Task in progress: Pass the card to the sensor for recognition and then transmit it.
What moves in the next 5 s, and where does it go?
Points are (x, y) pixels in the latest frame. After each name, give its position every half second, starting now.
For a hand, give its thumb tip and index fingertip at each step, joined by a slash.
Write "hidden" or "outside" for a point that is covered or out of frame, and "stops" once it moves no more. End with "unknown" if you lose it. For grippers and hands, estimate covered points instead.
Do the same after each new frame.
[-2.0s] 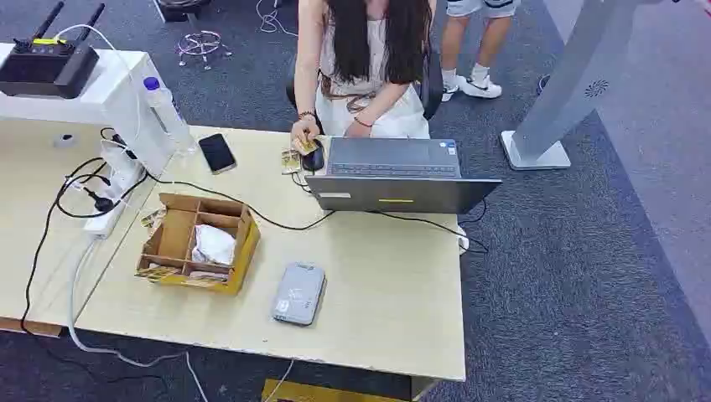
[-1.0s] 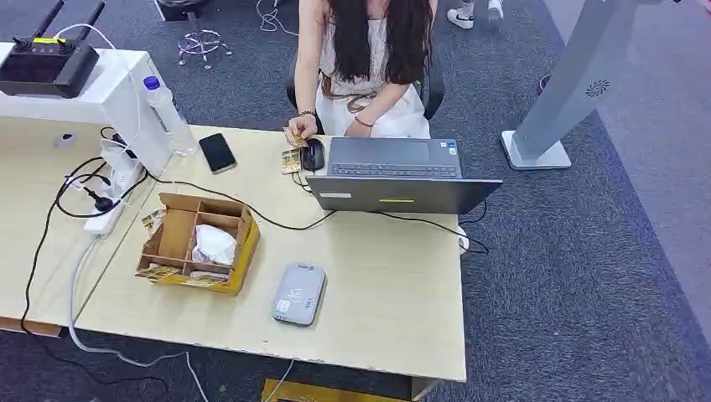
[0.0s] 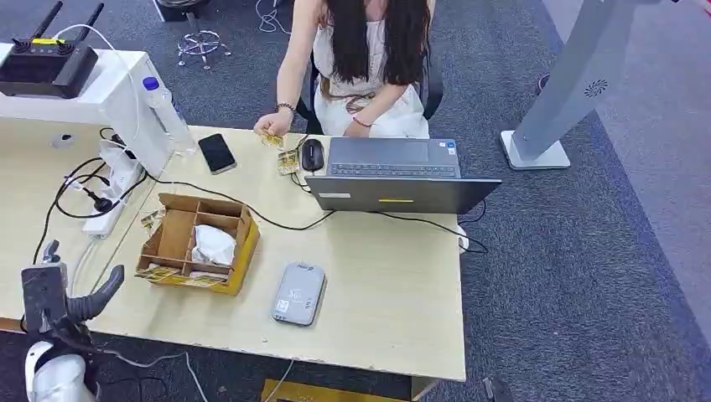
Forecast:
yellow printed card: (270, 138) (197, 144) hidden hidden (179, 93) (180, 82) (217, 125) (266, 205) (276, 241) (277, 259) (242, 201)
left robot hand: (120, 269)/(56, 242) (125, 206)/(66, 155) (118, 152)/(82, 65) (140, 124)/(116, 39) (171, 102)/(153, 30) (172, 88)/(164, 63) (206, 135)/(203, 115) (252, 216)/(253, 198) (266, 248)/(267, 231) (271, 263)/(271, 245) (235, 205)/(233, 189)
human hand on the left: (270, 133)/(257, 132) (201, 136)/(197, 142) (156, 113)/(151, 120) (155, 96)/(153, 107) (162, 83)/(167, 98) (180, 77)/(176, 90) (242, 121)/(242, 132) (274, 156)/(271, 169) (275, 155)/(273, 170) (270, 149)/(269, 165) (236, 120)/(235, 143)

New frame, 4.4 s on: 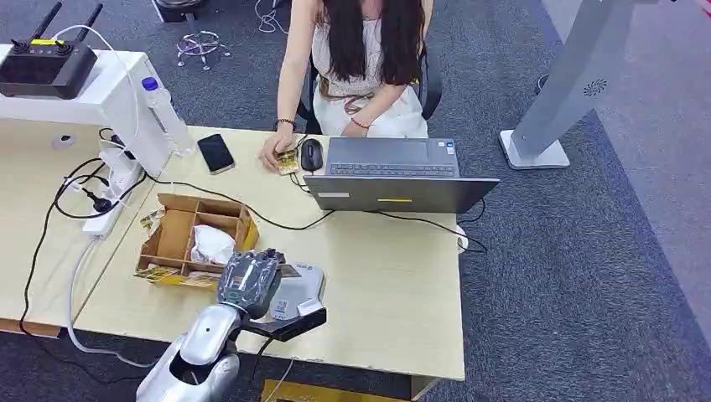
yellow printed card: (284, 271) (249, 213) (213, 155) (178, 97) (224, 129) (256, 160) stops
left robot hand: (278, 274)/(279, 257) (242, 217)/(241, 200) (206, 160)/(203, 143) (170, 102)/(164, 87) (191, 130)/(178, 76) (217, 172)/(193, 105) (223, 270)/(209, 205) (216, 301)/(206, 236) (211, 294)/(202, 229) stops
human hand on the left: (277, 154)/(276, 170) (243, 126)/(242, 147) (209, 97)/(208, 125) (176, 69)/(174, 102) (222, 117)/(214, 128) (243, 123)/(238, 124) (266, 142)/(260, 152) (275, 149)/(268, 163) stops

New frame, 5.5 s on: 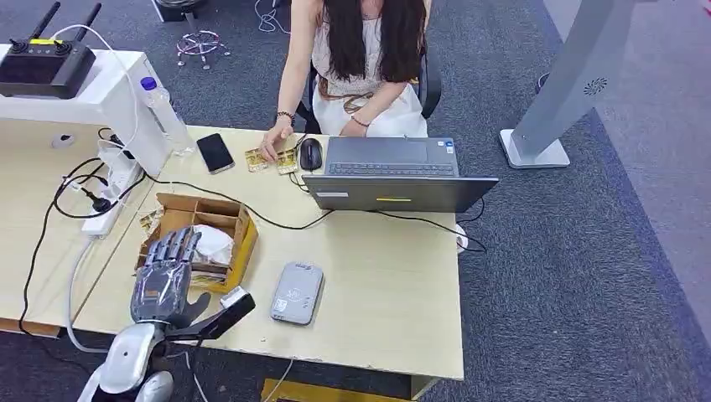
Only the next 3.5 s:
yellow printed card: hidden hidden hidden hidden hidden (201, 245) (176, 165) (146, 88)
left robot hand: (207, 294)/(199, 232) (209, 291)/(200, 229) (207, 281)/(203, 252) (203, 271)/(202, 255) (200, 262)/(199, 245) (194, 245)/(192, 229) (166, 163)/(165, 147) (139, 89)/(133, 68)
human hand on the left: (274, 150)/(268, 161) (274, 150)/(268, 161) (275, 150)/(269, 162) (248, 129)/(237, 150) (203, 94)/(184, 130) (166, 66)/(148, 117) (168, 80)/(154, 124) (149, 77)/(141, 104)

